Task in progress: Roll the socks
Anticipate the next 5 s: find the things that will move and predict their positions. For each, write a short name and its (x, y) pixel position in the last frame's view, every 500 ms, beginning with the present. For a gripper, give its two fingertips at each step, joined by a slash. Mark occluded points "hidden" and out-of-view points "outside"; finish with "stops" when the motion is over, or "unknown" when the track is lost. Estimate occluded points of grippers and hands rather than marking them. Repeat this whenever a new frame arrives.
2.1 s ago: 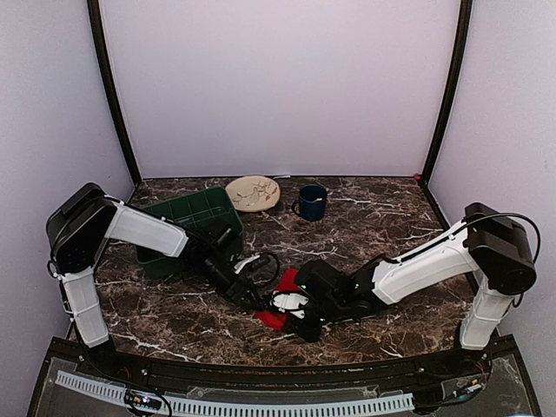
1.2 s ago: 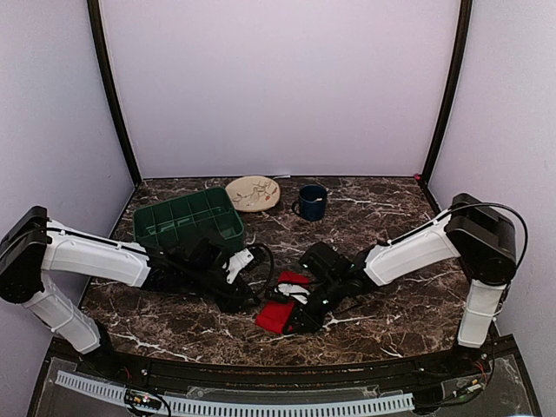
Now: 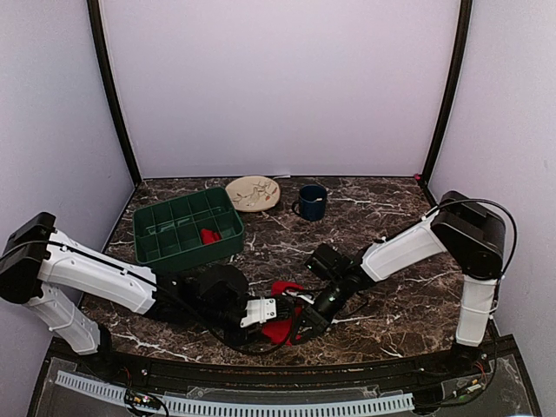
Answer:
robot's left gripper: (268, 318)/(269, 340) (272, 325)/(272, 345) (273, 331)/(273, 342) (273, 336)/(273, 339) (274, 331)/(275, 334) (272, 333)/(272, 335) (273, 331)/(273, 333) (272, 331)/(272, 332) stops
robot's right gripper: (292, 342)/(293, 341) (292, 342)/(292, 342) (293, 342)/(293, 342) (292, 341)/(293, 340) (295, 339)/(297, 337) (302, 328)/(306, 327) (314, 307)/(319, 303) (313, 312)/(316, 308) (295, 329)/(298, 319) (288, 340)/(291, 326) (287, 335)/(288, 329)

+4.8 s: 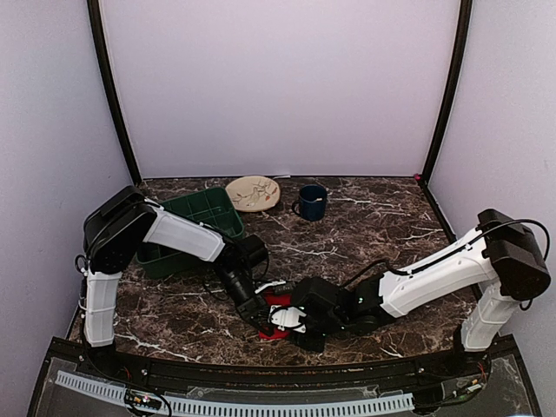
robot's left gripper: (270, 334)/(270, 334) (270, 334)/(270, 334) (267, 329)/(270, 332) (261, 320)/(265, 324) (252, 310)/(258, 315) (237, 300)/(244, 308) (246, 288)/(253, 299) (258, 303)/(262, 321) (265, 307)/(268, 327) (268, 314)/(269, 332) (270, 314)/(271, 330)
robot's right gripper: (286, 338)/(288, 327) (287, 334)/(287, 333) (286, 333)/(287, 331) stops

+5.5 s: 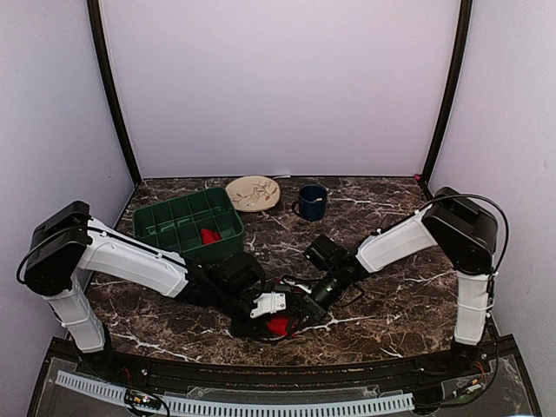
red sock: (279, 308) (279, 308) (279, 308) (280, 309) (281, 311) (280, 313) (278, 317) (276, 319) stops
robot's left gripper: (270, 320)/(270, 336) (271, 327)/(271, 329) (273, 327)/(273, 330) (273, 325)/(274, 327) (273, 326)/(273, 328) (272, 330)/(272, 331) (270, 335)/(271, 336) (268, 337)/(269, 338) stops
robot's right gripper: (288, 330)/(288, 330) (288, 330)/(288, 330) (288, 329)/(290, 328) (292, 322)/(295, 321) (296, 315)/(299, 314) (302, 303)/(306, 301) (300, 311)/(305, 303) (297, 324)/(302, 313) (285, 340)/(289, 322) (284, 340)/(287, 326) (284, 343)/(285, 332)

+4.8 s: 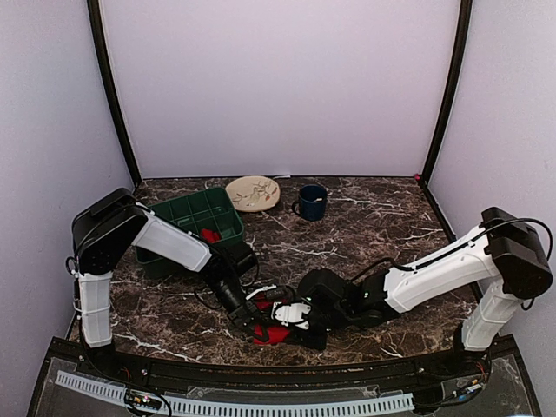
red sock: (272, 320) (271, 321) (269, 320) (270, 318) (273, 312) (275, 308) (275, 306) (275, 306) (273, 308) (265, 311) (261, 312)
robot's left gripper: (265, 340)/(265, 340) (264, 340)/(264, 341) (263, 341)/(263, 342) (259, 334)/(262, 336) (257, 323)/(261, 327) (253, 317)/(258, 321) (252, 314)/(257, 318) (251, 313)/(257, 317) (248, 309)/(255, 313) (238, 298)/(247, 304) (233, 293)/(240, 299)
robot's right gripper: (284, 342)/(286, 329) (283, 344)/(284, 334) (281, 340)/(281, 339) (279, 341)/(279, 339) (280, 336)/(280, 334) (279, 331)/(280, 329) (276, 330)/(276, 329) (275, 331)/(275, 330) (277, 331)/(278, 330) (279, 332)/(279, 331) (272, 331)/(272, 330)

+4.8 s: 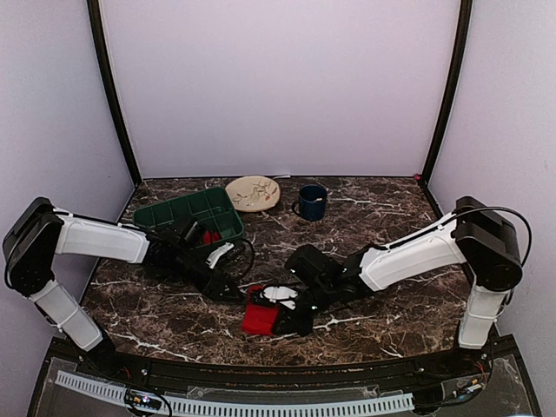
red sock: (261, 311) (260, 314) (258, 315) (257, 317) (257, 318) (258, 319) (263, 319) (279, 315) (290, 308) stops
robot's left gripper: (235, 294)/(243, 299) (242, 306)/(250, 315) (242, 308)/(249, 319) (247, 317)/(253, 331) (247, 319)/(253, 337) (248, 329)/(252, 345) (254, 336)/(255, 339) (271, 331)/(271, 334) (284, 315)/(285, 318) (284, 321)/(285, 324) (283, 322)/(284, 324)
robot's right gripper: (273, 330)/(273, 329) (271, 332)/(272, 331) (269, 332)/(270, 331) (269, 334)/(269, 333) (270, 336)/(270, 336) (269, 337)/(269, 336) (272, 335)/(272, 335) (286, 328)/(289, 325) (302, 309)/(308, 307) (314, 290)/(323, 287) (312, 292)/(321, 283)

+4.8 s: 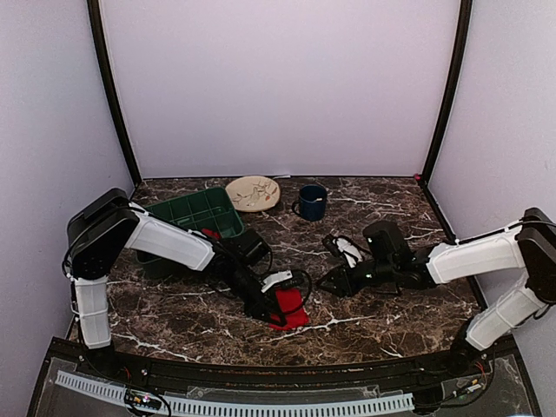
robot's left gripper: (283, 322)/(284, 324) (283, 324)/(283, 325) (281, 326)/(282, 326) (281, 327)/(281, 327) (280, 327)/(281, 328) (280, 327)/(281, 328) (279, 325)/(281, 326) (274, 315)/(277, 316) (270, 308)/(274, 309) (264, 309)/(267, 310) (258, 300)/(262, 303)
robot's right gripper: (317, 285)/(326, 279) (306, 307)/(314, 294) (295, 323)/(301, 307) (291, 330)/(296, 314) (291, 331)/(294, 319) (290, 328)/(291, 325) stops

